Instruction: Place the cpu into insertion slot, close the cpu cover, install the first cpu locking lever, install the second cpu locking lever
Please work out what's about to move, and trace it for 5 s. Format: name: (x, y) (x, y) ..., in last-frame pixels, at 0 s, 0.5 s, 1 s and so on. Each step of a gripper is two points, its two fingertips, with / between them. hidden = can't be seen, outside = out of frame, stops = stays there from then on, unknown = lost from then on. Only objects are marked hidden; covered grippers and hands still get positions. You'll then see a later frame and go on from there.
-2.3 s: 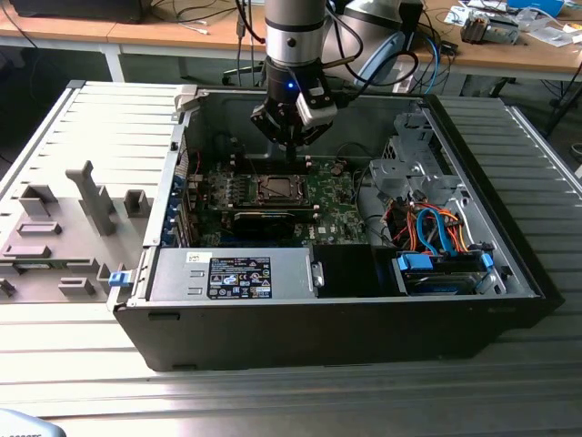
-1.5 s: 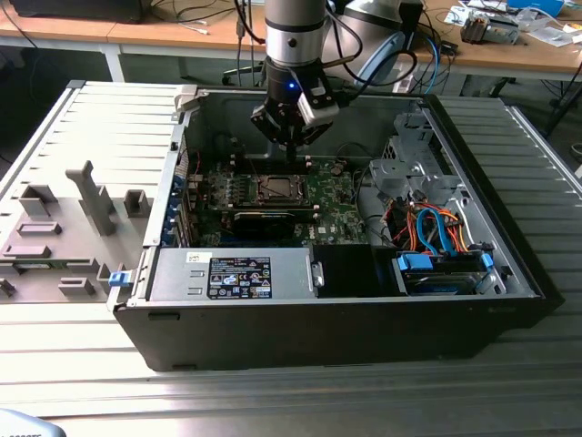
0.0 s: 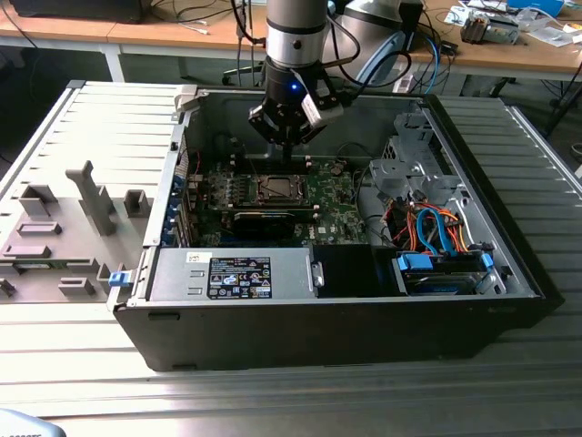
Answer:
gripper: (287, 163)/(287, 163) (287, 163)/(287, 163) (285, 163)/(284, 163) (281, 163)/(281, 163) (279, 163)/(278, 163) (277, 163)/(277, 163) (276, 163)/(275, 163) (275, 163)/(275, 163) stops

